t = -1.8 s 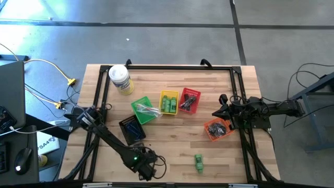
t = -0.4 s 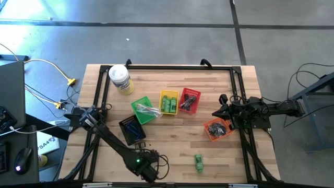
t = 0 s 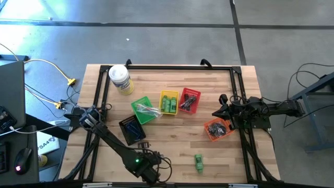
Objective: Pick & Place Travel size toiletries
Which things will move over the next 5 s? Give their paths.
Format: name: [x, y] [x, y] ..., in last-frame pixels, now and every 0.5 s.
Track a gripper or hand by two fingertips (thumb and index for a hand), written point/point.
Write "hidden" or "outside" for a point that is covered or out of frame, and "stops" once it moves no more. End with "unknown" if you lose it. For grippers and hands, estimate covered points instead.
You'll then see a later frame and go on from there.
metal nail clipper: [159, 157] [160, 156] [157, 149] [143, 134] [134, 125] [133, 124] [133, 123] [134, 123] [134, 123] [135, 120] [143, 115]
robot's left gripper: [151, 158]/[151, 158] [151, 158]/[151, 158] [151, 151]/[151, 151] [136, 132]/[136, 132] [128, 122]/[128, 122] [128, 125]/[128, 125] [131, 123]/[131, 123] [132, 124]/[132, 124] [132, 124]/[132, 124] [133, 122]/[133, 122] [137, 118]/[137, 118]

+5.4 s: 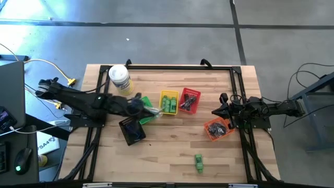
metal nail clipper: [159, 112] [181, 97] [191, 94] [192, 96] [192, 99] [192, 100] stops
robot's left gripper: [153, 114]/[153, 114] [177, 98]/[177, 98] [186, 96]/[186, 96] [189, 97]/[189, 97] [189, 98]/[189, 98] [189, 99]/[189, 99] [188, 99]/[189, 103] [171, 99]/[170, 103] [149, 99]/[149, 99] [136, 103]/[136, 103] [136, 107]/[136, 107]

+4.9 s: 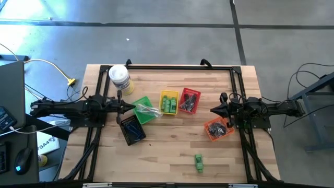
robot's right gripper: [211, 110]/[211, 110] [210, 111]/[210, 111] [206, 112]/[206, 111] [203, 114]/[203, 114] [197, 126]/[197, 126] [194, 148]/[190, 140] [201, 160]/[194, 151] [203, 163]/[194, 155] [201, 165]/[193, 159] [198, 168]/[191, 162] [194, 168]/[191, 164]

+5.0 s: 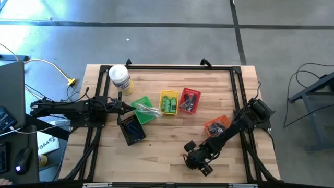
small green bottle: hidden hidden [201, 125] [213, 119] [216, 115] [216, 114] [215, 114] [214, 115] [211, 109] [181, 106] [163, 95]
robot's right gripper: [194, 168]/[191, 164] [190, 159]/[187, 155] [195, 133]/[193, 127] [211, 123]/[209, 117] [215, 118]/[213, 113] [214, 117]/[213, 111] [214, 117]/[212, 112] [213, 118]/[211, 113] [209, 111]/[208, 105] [181, 109]/[181, 104] [161, 98]/[163, 95]

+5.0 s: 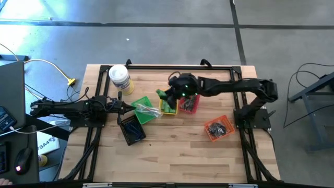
small green bottle: [163, 95] [164, 95] [165, 96] [165, 99] [164, 102] [164, 105] stops
human hand: [0, 182]/[4, 179] [0, 182]/[4, 179] [0, 182]/[4, 179] [0, 182]/[3, 179] [0, 183]/[4, 180] [13, 159]/[24, 159] [17, 153]/[30, 154] [18, 153]/[31, 155] stops
robot's right gripper: [161, 98]/[163, 95] [161, 94]/[164, 92] [165, 95]/[169, 93] [165, 101]/[169, 100] [163, 104]/[168, 101] [162, 106]/[168, 101] [165, 101]/[170, 94] [189, 122]/[189, 118] [198, 123]/[198, 122] [201, 123]/[201, 123] [205, 120]/[205, 120]

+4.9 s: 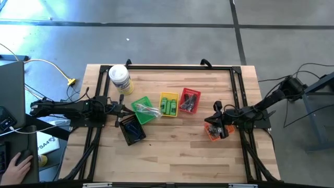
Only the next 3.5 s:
robot's right gripper: [205, 120]/[205, 120] [200, 120]/[200, 120] [201, 116]/[201, 116] [206, 116]/[206, 116] [207, 114]/[207, 114] stops

